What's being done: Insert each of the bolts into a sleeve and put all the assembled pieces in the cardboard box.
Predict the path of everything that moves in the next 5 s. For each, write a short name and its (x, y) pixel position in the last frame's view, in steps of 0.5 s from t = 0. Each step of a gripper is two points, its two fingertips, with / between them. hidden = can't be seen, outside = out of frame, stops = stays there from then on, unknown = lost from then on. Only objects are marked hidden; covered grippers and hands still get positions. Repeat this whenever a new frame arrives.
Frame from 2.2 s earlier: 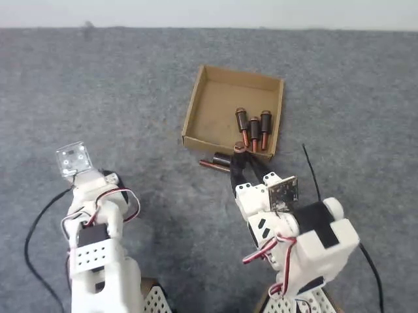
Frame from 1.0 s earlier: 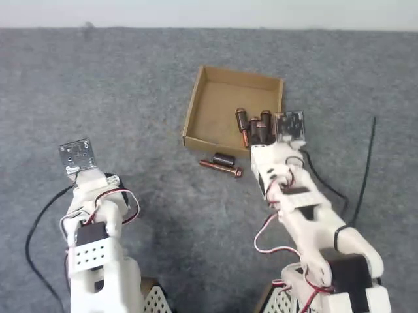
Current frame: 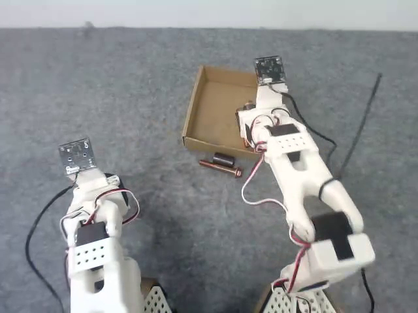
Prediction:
cardboard box: (234, 112) (234, 112) (234, 112) (234, 112) (234, 112) (234, 111) (234, 107) (234, 103) stops
copper bolt with black sleeve: (243, 126) (231, 129) (226, 129) (227, 129) (227, 129) (227, 127) (228, 122) stops
copper bolt with black sleeve: hidden (240, 130) hidden hidden hidden hidden (240, 123) (240, 119) stops
copper bolt with black sleeve: hidden hidden hidden hidden (262, 128) (262, 128) hidden (262, 116) stops
copper bolt: (221, 168) (221, 168) (221, 168) (221, 168) (221, 168) (221, 168) (221, 168) (220, 169) (216, 175) (213, 181) (213, 181)
right gripper: (246, 119)/(259, 116) (246, 124)/(261, 120) (243, 136)/(258, 132) (238, 153)/(253, 148) (234, 171)/(247, 165) (233, 161)/(247, 156) (237, 149)/(252, 145) (236, 148)/(250, 142) (225, 159)/(239, 150) (215, 170)/(227, 158) (208, 173)/(221, 160)

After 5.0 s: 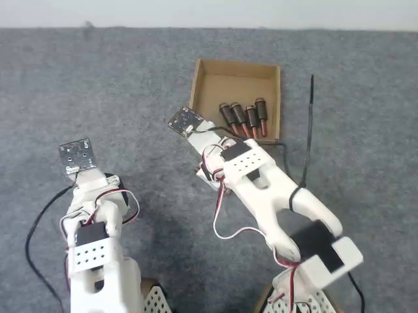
left gripper: (101, 175)/(106, 173) (101, 175)/(106, 173) (101, 175)/(106, 173) (101, 175)/(106, 173) (101, 175)/(106, 173) (101, 175)/(106, 173) (101, 175)/(106, 173) (101, 175)/(106, 173) (101, 175)/(106, 173) (101, 175)/(106, 173) (122, 165)/(128, 164)
right gripper: (208, 173)/(221, 160) (207, 171)/(219, 158) (209, 168)/(219, 158) (225, 163)/(235, 156) (259, 159)/(271, 156) (288, 170)/(300, 169) (298, 176)/(311, 176) (297, 178)/(309, 178) (295, 178)/(308, 177) (296, 175)/(308, 175) (301, 181)/(314, 180)

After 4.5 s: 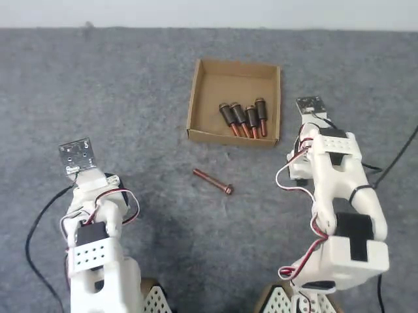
copper bolt: (214, 182) (214, 182) (214, 182) (214, 182) (214, 182) (214, 182) hidden hidden hidden (216, 176) (180, 167)
left gripper: (101, 175)/(106, 173) (122, 165)/(128, 164) (144, 154)/(150, 155) (167, 149)/(173, 153) (199, 164)/(200, 179) (212, 168)/(211, 189) (216, 170)/(216, 188) (222, 173)/(223, 186) (228, 177)/(230, 185) (216, 171)/(221, 177) (179, 160)/(186, 164)
right gripper: (296, 175)/(308, 175) (301, 181)/(314, 180) (307, 186)/(319, 185) (311, 190)/(324, 190) stops

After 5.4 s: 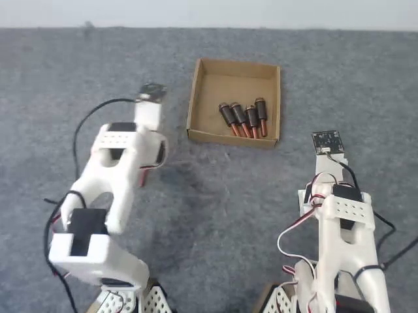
black sleeve: hidden hidden (321, 127) (303, 124) (304, 90) (293, 90) (280, 106) (262, 130) (251, 145) (246, 151) (240, 155)
copper bolt: (146, 165) (133, 169) (120, 173) (120, 173) (120, 173) (120, 172) (120, 171) (120, 171) (120, 171) (126, 153) (136, 121)
left gripper: (143, 159)/(151, 160) (130, 163)/(137, 164) (116, 168)/(124, 168) (116, 168)/(124, 168) (116, 168)/(124, 168) (116, 166)/(124, 166) (116, 166)/(124, 166) (116, 166)/(124, 166) (116, 166)/(124, 166) (122, 147)/(130, 147) (131, 116)/(139, 115)
right gripper: (310, 192)/(323, 192) (313, 159)/(325, 158) (315, 126)/(327, 125) (297, 124)/(309, 122) (298, 90)/(310, 89) (287, 91)/(299, 90) (274, 106)/(286, 105) (256, 131)/(268, 129) (245, 147)/(258, 145) (240, 153)/(253, 150) (233, 156)/(246, 153)

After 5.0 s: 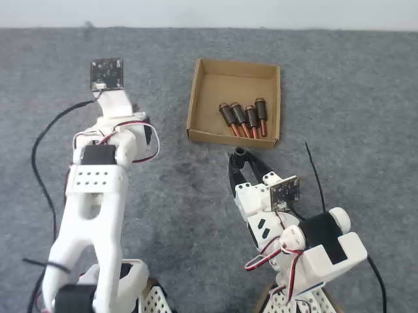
copper bolt: (136, 121) (174, 114) (212, 107) (235, 119) (236, 121) (233, 122) (231, 123) (234, 130) (236, 129) (238, 132) (238, 137)
left gripper: (131, 116)/(139, 115) (169, 109)/(177, 109) (207, 101)/(215, 104) (231, 114)/(239, 117) (232, 116)/(240, 119) (228, 118)/(237, 121) (226, 120)/(234, 122) (229, 126)/(237, 128) (232, 125)/(240, 127) (233, 128)/(241, 131) (233, 133)/(241, 136)

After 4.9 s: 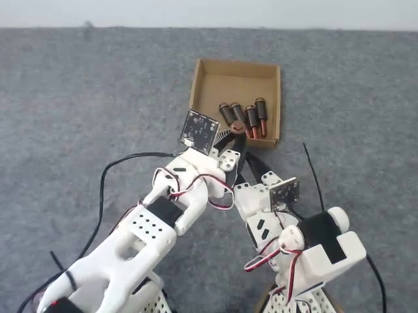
copper bolt: (238, 136) (237, 142) (235, 148) (239, 154) (242, 154) (242, 154) (242, 154) (242, 154) (242, 154) (246, 153) (246, 153)
left gripper: (234, 132)/(242, 135) (232, 138)/(240, 141) (230, 145)/(238, 147) (232, 150)/(247, 155) (234, 146)/(252, 155) (196, 130)/(218, 133) (138, 134)/(146, 134) (125, 151)/(129, 151) (123, 170)/(127, 170) (122, 179)/(128, 179) (123, 181)/(128, 181)

